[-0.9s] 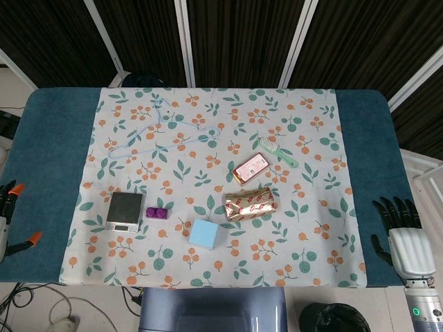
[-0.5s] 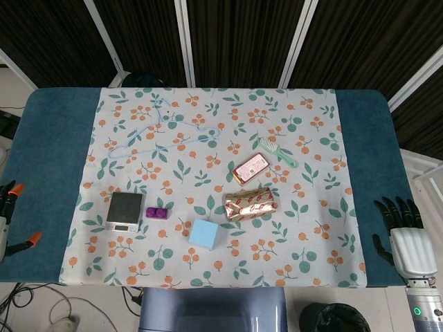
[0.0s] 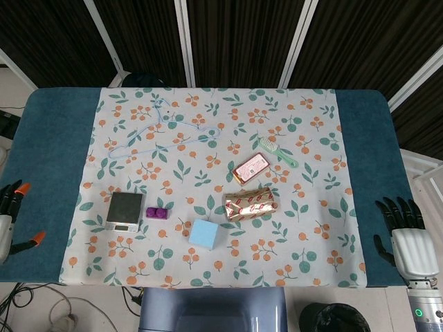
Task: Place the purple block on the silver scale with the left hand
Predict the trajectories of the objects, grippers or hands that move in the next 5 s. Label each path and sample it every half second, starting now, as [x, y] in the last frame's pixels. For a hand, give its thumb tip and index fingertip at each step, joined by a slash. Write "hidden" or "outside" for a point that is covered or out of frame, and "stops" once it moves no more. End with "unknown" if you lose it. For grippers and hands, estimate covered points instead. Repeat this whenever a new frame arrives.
purple block: [156, 213] [156, 213] [156, 213] [156, 213] [157, 213] [158, 214] [152, 207] [119, 200] [116, 203] [121, 205] [121, 205]
left robot hand: [44, 232]/[29, 184] [89, 225]/[95, 178] [139, 235]/[152, 197] [154, 234]/[167, 203] [154, 228]/[165, 202] [157, 225]/[167, 205] [152, 218]/[161, 198] [120, 211]/[128, 191] [118, 213]/[126, 194] [121, 214]/[130, 195] [125, 213]/[134, 186]

